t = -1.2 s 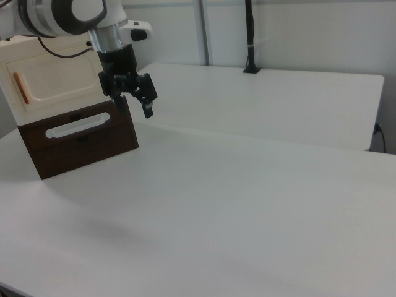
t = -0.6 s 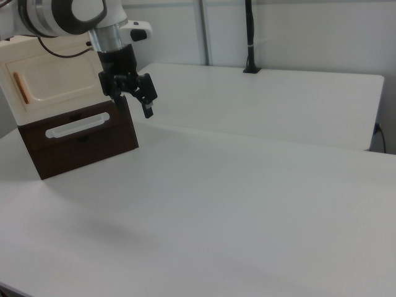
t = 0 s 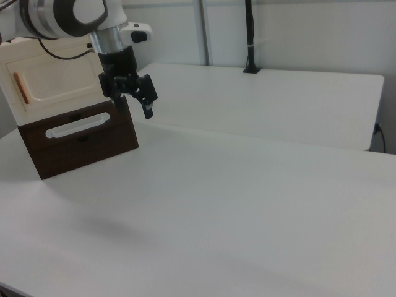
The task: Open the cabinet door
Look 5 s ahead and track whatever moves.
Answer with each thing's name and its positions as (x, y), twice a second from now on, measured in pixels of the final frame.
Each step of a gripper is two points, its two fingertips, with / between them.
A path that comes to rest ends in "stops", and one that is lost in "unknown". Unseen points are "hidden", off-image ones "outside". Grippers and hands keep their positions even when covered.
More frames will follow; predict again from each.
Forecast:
gripper: (150, 117)/(125, 112) (120, 108)/(94, 107) (78, 87)/(47, 92) (43, 81)/(9, 87) (35, 85)/(9, 91) (27, 85)/(13, 89) (22, 84)/(12, 87) (22, 85)/(17, 86) (25, 90)/(19, 91) (54, 96)/(23, 100) (42, 75)/(7, 80)

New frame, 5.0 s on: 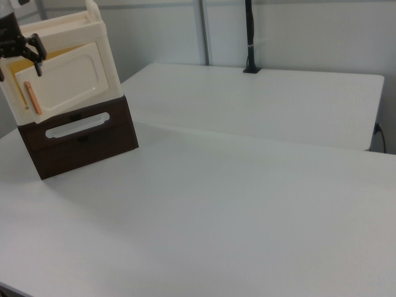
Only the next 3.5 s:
cream cabinet door with orange handle: (64, 82) (64, 82) (66, 82) (79, 81) (102, 78) (125, 74) stops
gripper: (40, 75)/(4, 79) outside (11, 76)/outside (52, 75)/(21, 76) (95, 75)/(66, 76) (124, 93)/(96, 94) (142, 110)/(115, 109) (142, 119)/(116, 115)

